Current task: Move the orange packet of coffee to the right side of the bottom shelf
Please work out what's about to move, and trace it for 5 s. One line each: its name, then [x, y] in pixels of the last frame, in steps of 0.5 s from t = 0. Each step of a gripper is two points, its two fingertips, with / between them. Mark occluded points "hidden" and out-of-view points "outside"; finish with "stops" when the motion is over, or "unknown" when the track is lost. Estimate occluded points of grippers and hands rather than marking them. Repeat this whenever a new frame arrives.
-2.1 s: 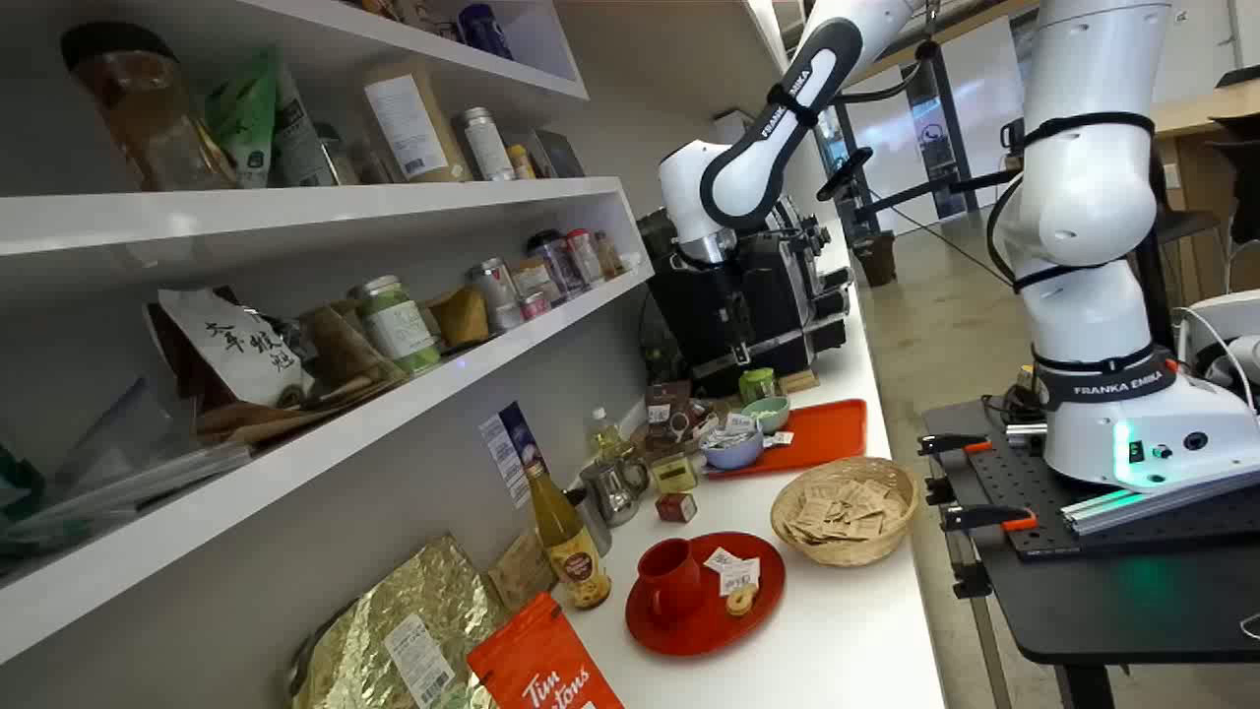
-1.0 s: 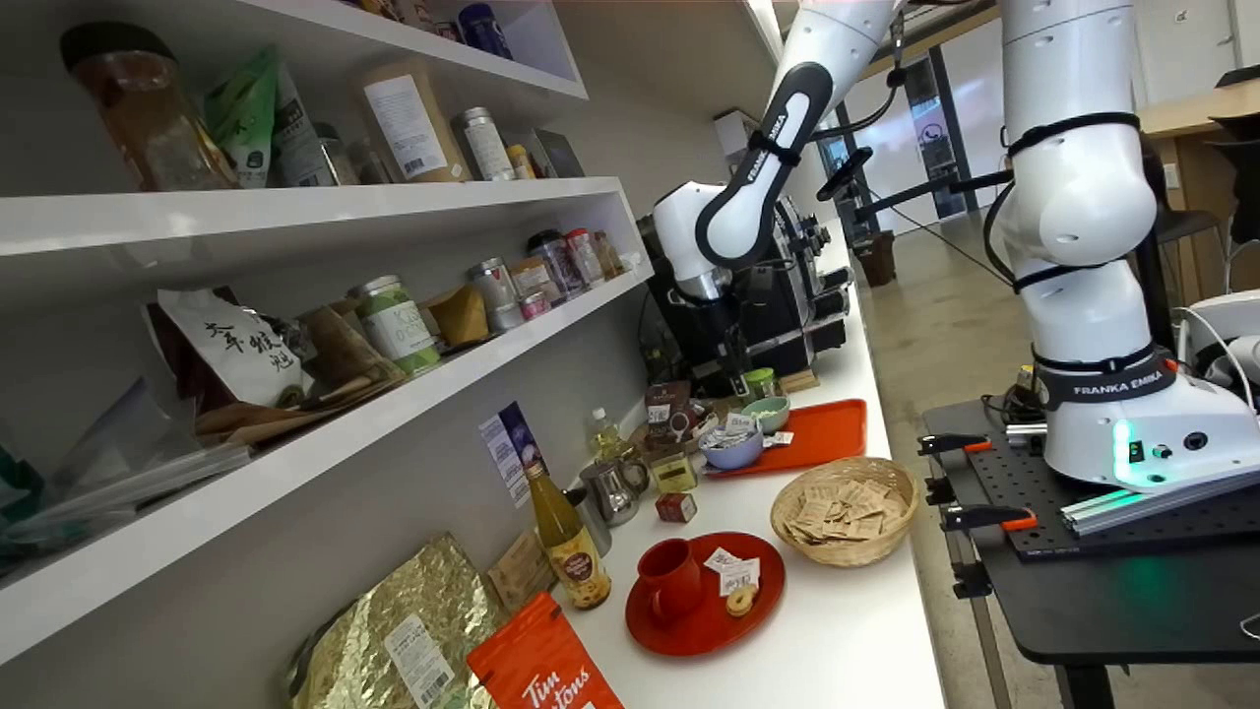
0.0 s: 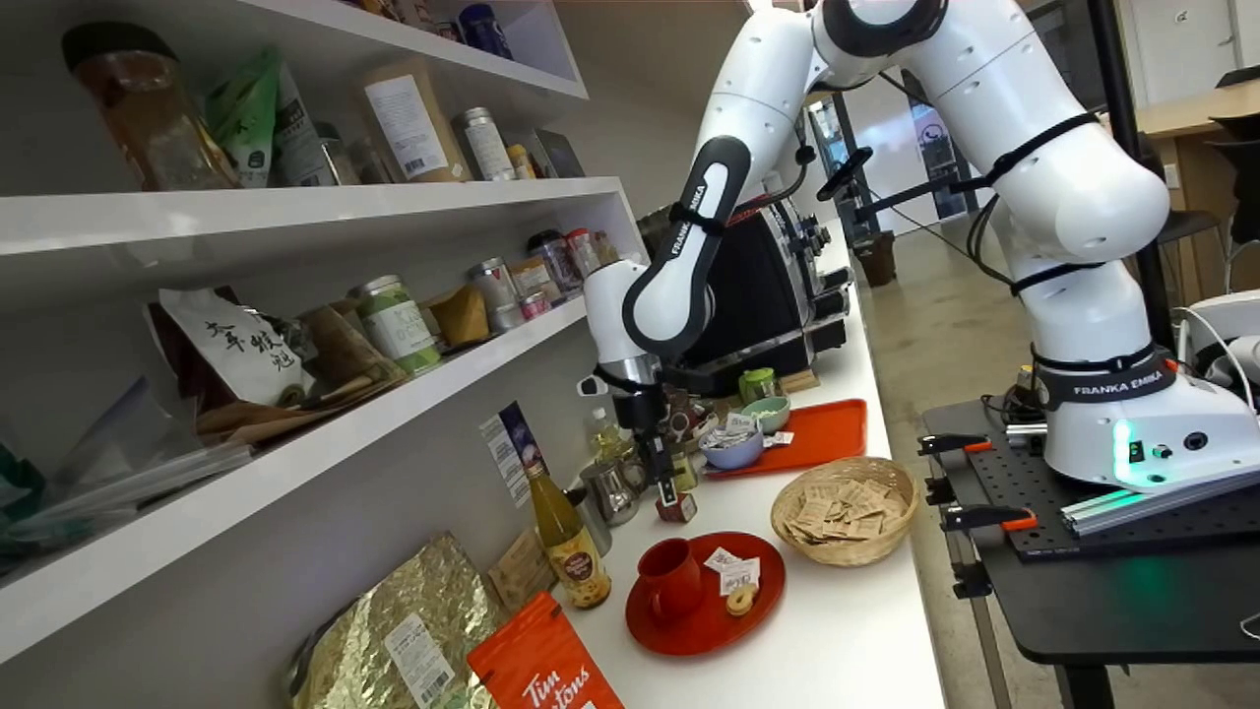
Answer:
orange Tim Hortons coffee packet: [557, 695] [557, 695] [557, 695] [557, 695] [557, 695] [560, 696] [567, 685] [584, 591] [619, 493] [631, 411] [642, 339]
gripper: [654, 484]/[669, 503] [626, 542]/[647, 557] [603, 605]/[633, 623] [571, 632]/[608, 660] [561, 660]/[593, 683] [576, 679]/[582, 684] [585, 666]/[585, 667] [597, 571]/[598, 571] [639, 481]/[639, 481] [646, 405]/[646, 406] [653, 335]/[652, 335]

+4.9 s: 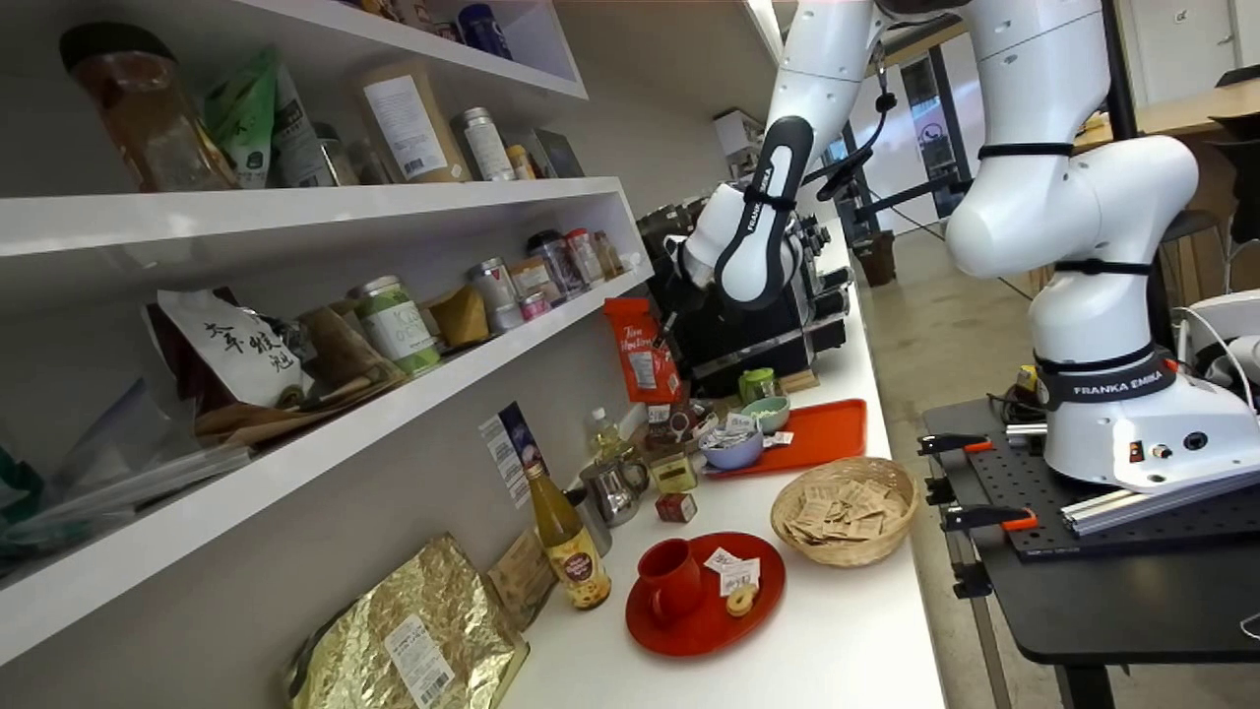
orange Tim Hortons coffee packet: [642, 351] [644, 264] [633, 210] [621, 206] [602, 228] [594, 241] [590, 247] stops
gripper: [653, 345]/[653, 345] [652, 265]/[652, 266] [638, 200]/[637, 201] [632, 196]/[631, 196] [605, 223]/[605, 223] [600, 229]/[600, 229] [590, 235]/[590, 236] [570, 245]/[570, 245] [563, 253]/[562, 253] [586, 239]/[574, 245] [621, 216]/[603, 232]

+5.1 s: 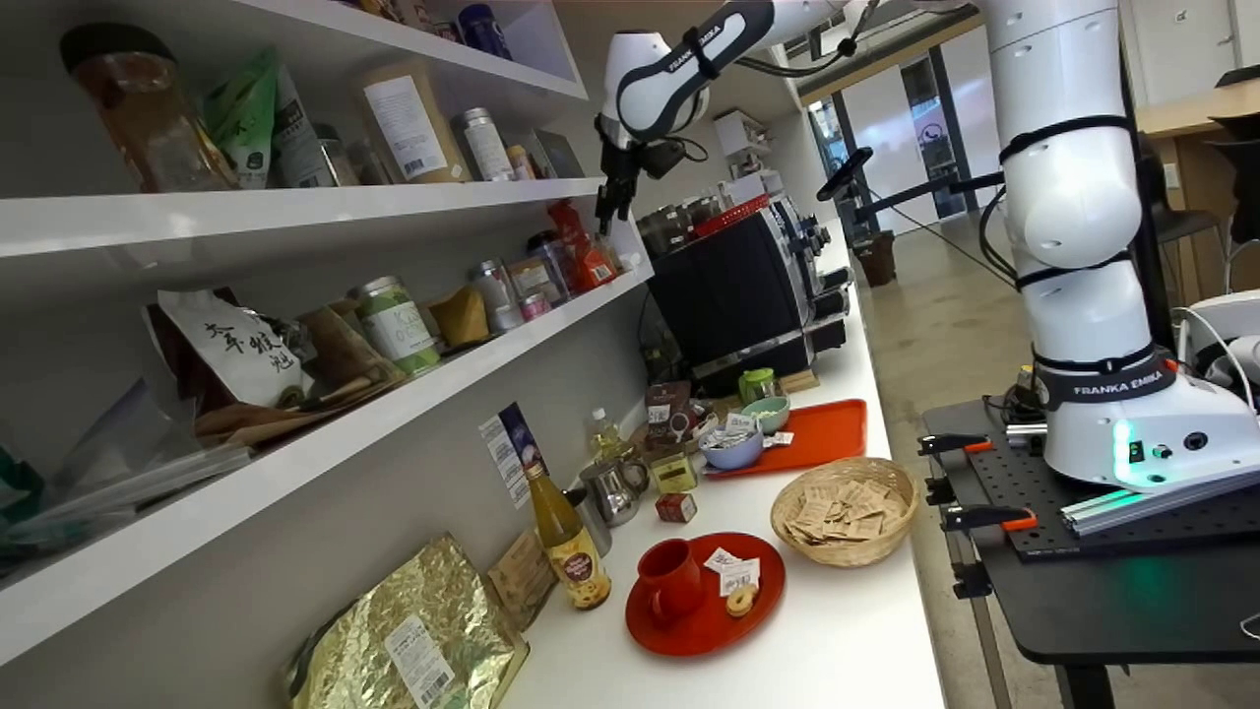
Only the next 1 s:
gripper: [622, 219]/[605, 235] [607, 260]/[596, 279] [646, 324]/[646, 346]

